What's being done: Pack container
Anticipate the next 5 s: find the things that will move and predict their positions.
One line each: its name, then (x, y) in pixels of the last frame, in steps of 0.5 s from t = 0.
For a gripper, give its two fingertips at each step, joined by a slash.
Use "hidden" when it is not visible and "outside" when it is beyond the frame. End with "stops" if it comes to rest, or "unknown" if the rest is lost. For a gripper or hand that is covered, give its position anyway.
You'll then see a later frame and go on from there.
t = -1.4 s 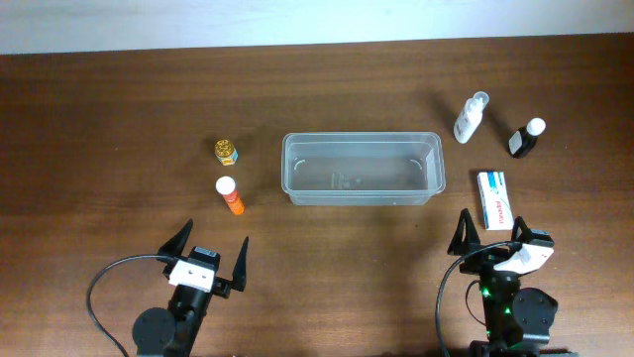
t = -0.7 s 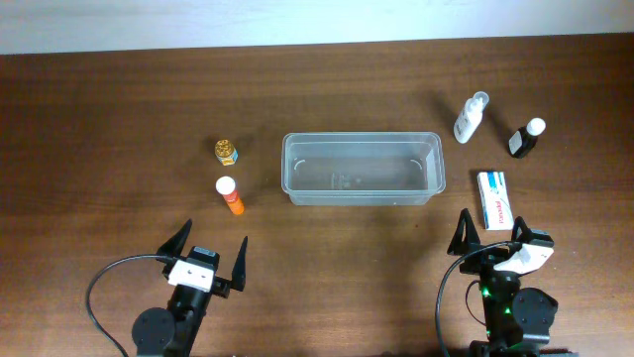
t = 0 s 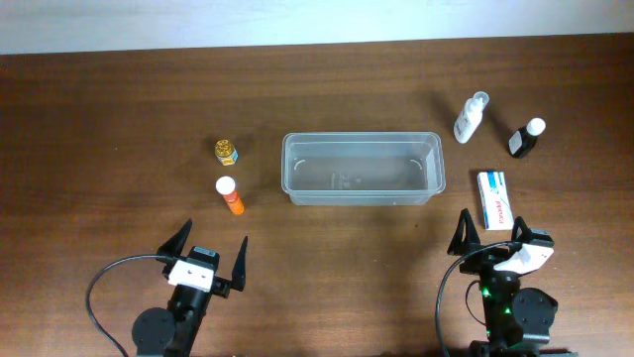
robot's right gripper: (465, 211)/(511, 219) (465, 211)/(511, 219) (465, 211)/(511, 219) (465, 211)/(511, 219) (465, 211)/(511, 219) (465, 211)/(511, 219) (465, 211)/(511, 219) (455, 213)/(500, 216) (426, 225)/(468, 210) (458, 204)/(510, 192) (494, 154)/(556, 160)

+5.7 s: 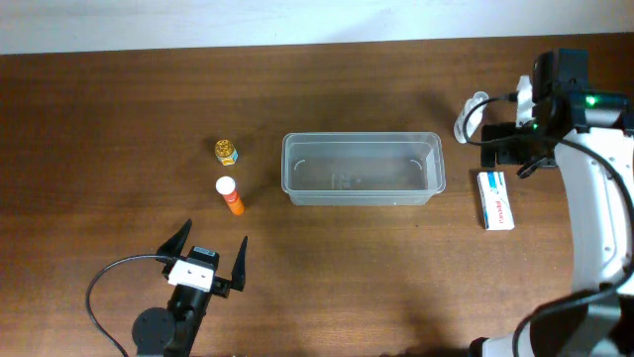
robot's right gripper: (487, 158)/(542, 158) (478, 172)/(527, 167) (486, 174)/(533, 172) (477, 179)/(520, 181) (472, 187)/(513, 189) (473, 186)/(514, 186) (471, 199)/(513, 200) (473, 199)/(515, 199) (479, 199)/(514, 199) (483, 198)/(512, 198) (487, 197)/(504, 197)

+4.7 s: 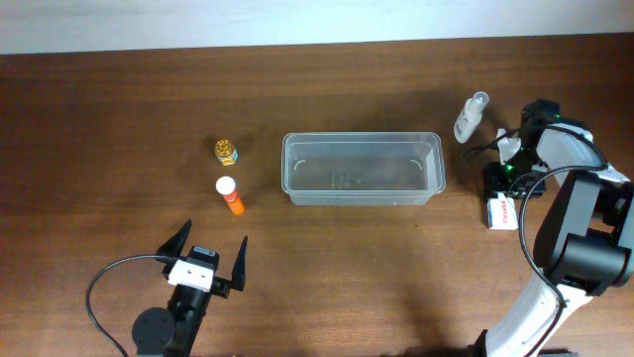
white Panadol box: (500, 200) (496, 203) (494, 193) (481, 160) (402, 140) (381, 153) (359, 165) (352, 171) (353, 178) stops
robot's right gripper: (485, 198)/(510, 198) (487, 197)/(503, 197) (480, 190)/(496, 191) (462, 152)/(479, 152) (387, 136)/(405, 132) (341, 139)/(360, 137) (340, 159)/(358, 157) (340, 158)/(361, 157) (343, 162)/(372, 160) (418, 110)/(467, 116) (455, 97)/(502, 107)

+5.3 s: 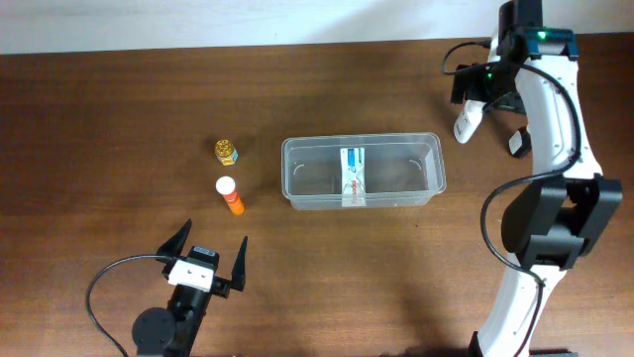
white bottle with clear cap: (471, 117) (471, 117) (472, 118) (473, 119) (478, 116) (471, 109) (443, 121) (427, 148) (423, 152) (417, 161) (401, 175)
robot's right gripper: (457, 98)/(504, 105) (454, 105)/(494, 109) (458, 108)/(485, 110) (467, 110)/(477, 111) (471, 111)/(481, 112) (475, 88)/(486, 90) (431, 116)/(443, 116) (418, 141)/(429, 142) stops

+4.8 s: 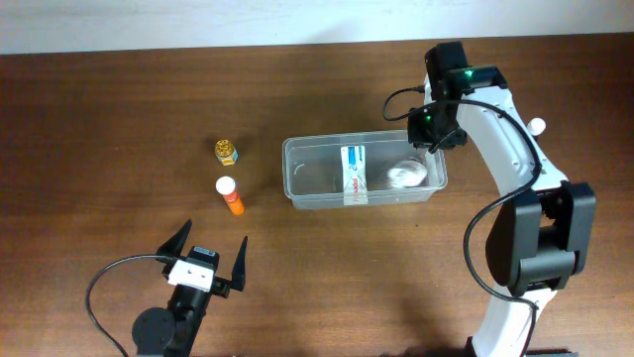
dark bottle with white cap: (526, 138) (526, 138) (526, 138) (526, 138) (526, 138) (526, 135) (526, 129) (526, 123) (475, 125) (402, 134) (383, 150)
robot's right gripper: (417, 142)/(429, 143) (418, 145)/(431, 146) (492, 83)/(539, 94) (524, 103)/(567, 118) (515, 123)/(548, 134) (519, 132)/(534, 138) (520, 137)/(529, 140) (526, 125)/(534, 129) (468, 101)/(479, 103) (391, 131)/(401, 130) (378, 148)/(388, 147)

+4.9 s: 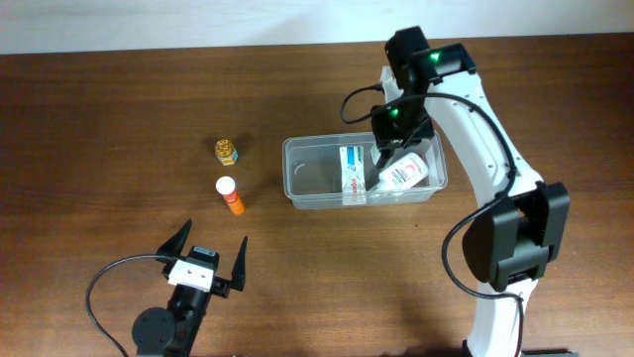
dark bottle with white cap: (384, 149) (377, 157) (371, 161) stops
robot's left gripper: (192, 222)/(243, 238) (192, 222)/(243, 238) (192, 222)/(243, 238) (192, 222)/(243, 238) (192, 222)/(243, 238) (192, 222)/(243, 238) (192, 222)/(243, 238) (192, 222)/(243, 238) (192, 222)/(243, 238) (192, 222)/(243, 238) (178, 210)/(238, 228)
robot's right gripper: (379, 146)/(389, 145) (375, 154)/(384, 154) (367, 156)/(378, 156) (370, 158)/(382, 157) (370, 158)/(383, 157) (372, 147)/(387, 147) (402, 110)/(454, 113) (522, 102)/(573, 125) (535, 104)/(586, 130) stops

